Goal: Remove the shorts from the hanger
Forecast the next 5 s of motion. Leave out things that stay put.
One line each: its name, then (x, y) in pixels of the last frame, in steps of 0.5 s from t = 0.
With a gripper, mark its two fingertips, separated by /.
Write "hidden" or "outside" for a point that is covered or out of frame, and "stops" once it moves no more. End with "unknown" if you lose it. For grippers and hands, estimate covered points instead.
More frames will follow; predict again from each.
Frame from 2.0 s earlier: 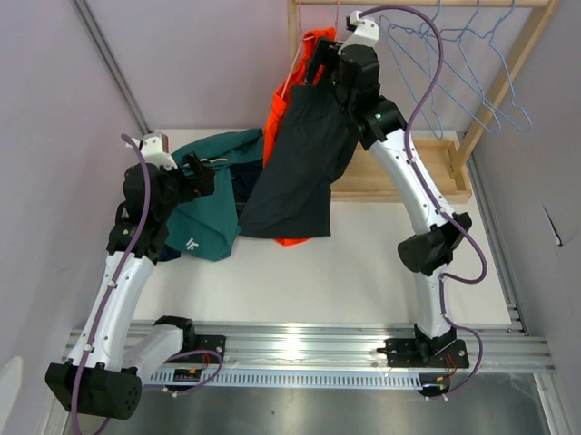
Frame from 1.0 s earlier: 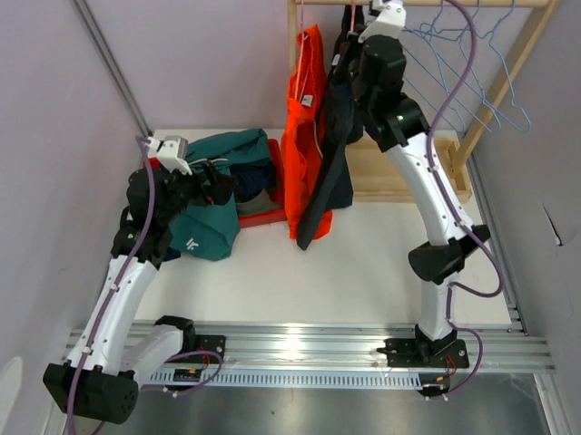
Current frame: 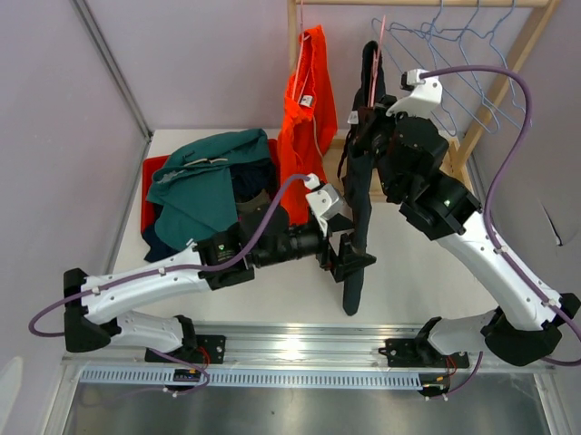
dark grey shorts: (361, 177) (359, 173) (356, 169) (342, 171) (309, 169) (182, 216) (202, 165) (213, 195) stops
pink wire hanger: (373, 91) (375, 96) (376, 117) (377, 150) (375, 177) (440, 98) (397, 91) (396, 86) (394, 64) (387, 68) (375, 63)
robot's left gripper: (354, 224)/(374, 255) (372, 218)/(372, 218) (350, 260)/(350, 260) (354, 127)/(354, 127) (303, 120)/(303, 120) (165, 87)/(165, 87) (191, 57)/(191, 57) (194, 119)/(225, 115) (189, 142)/(221, 136) (192, 137)/(224, 133) (193, 140)/(225, 135)
robot's right gripper: (363, 109)/(363, 109) (365, 118)/(365, 118) (376, 91)/(376, 91) (357, 158)/(357, 158) (361, 171)/(361, 171) (433, 71)/(433, 71) (386, 87)/(386, 87) (387, 87)/(387, 87) (387, 54)/(387, 54) (381, 72)/(381, 72) (363, 75)/(398, 87)

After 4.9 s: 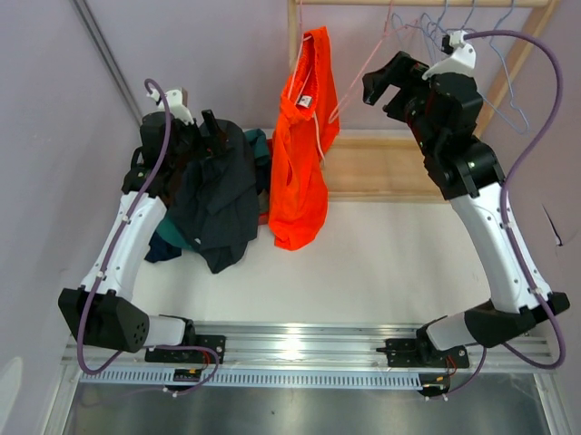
orange shorts: (302, 145) (302, 145) (302, 145) (301, 145) (302, 143) (304, 142) (324, 143) (331, 160) (328, 146) (327, 167) (321, 171)
pink wire hanger: (372, 62) (388, 69) (376, 65) stops
pink wire hanger: (300, 62) (300, 62) (300, 62) (300, 62) (300, 60) (304, 56) (332, 65) (332, 85) (340, 78) (347, 89) (343, 107)
robot's left gripper: (193, 140)/(225, 135) (195, 140)/(227, 136) (198, 142)/(229, 139) (199, 140)/(230, 137) (200, 140)/(231, 137) (236, 144)/(261, 151) (309, 165)/(326, 191) (344, 168)/(362, 189) (350, 174)/(350, 174) (334, 243)/(334, 243) (319, 161)/(319, 161)
robot's right gripper: (366, 77)/(400, 90) (284, 58)/(321, 64) (273, 74)/(307, 79) (277, 84)/(289, 86) (289, 87)/(289, 87) (301, 80)/(301, 80) (333, 76)/(333, 76) (332, 98)/(332, 98) (339, 96)/(339, 96) (352, 88)/(352, 88) (349, 132)/(349, 132)

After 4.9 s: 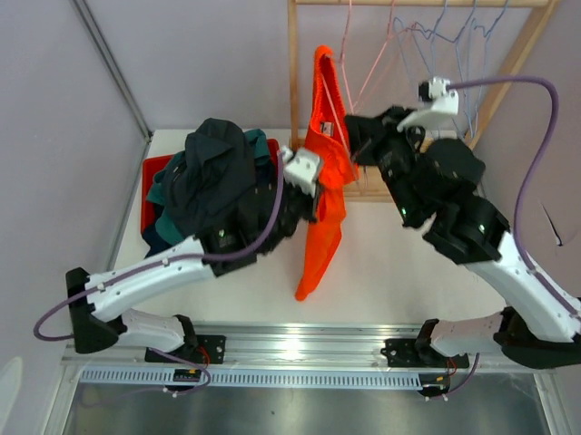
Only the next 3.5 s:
orange shorts: (325, 172) (282, 161) (221, 163) (233, 174) stops
pink wire hanger: (342, 101) (353, 150) (363, 144) (374, 94) (354, 74) (348, 67) stops
robot's left gripper: (324, 183)/(324, 183) (251, 78)/(251, 78) (174, 78)/(174, 78) (180, 155)/(211, 146) (168, 157)/(201, 148) (175, 164)/(208, 156) (168, 163)/(202, 157) (130, 192)/(170, 188)
robot's right gripper: (350, 115)/(350, 115) (369, 183)/(369, 183) (370, 173)/(370, 173) (385, 108)/(385, 108) (352, 80)/(352, 80) (345, 79)/(346, 79) (371, 120)/(408, 128) (491, 205)/(521, 209)

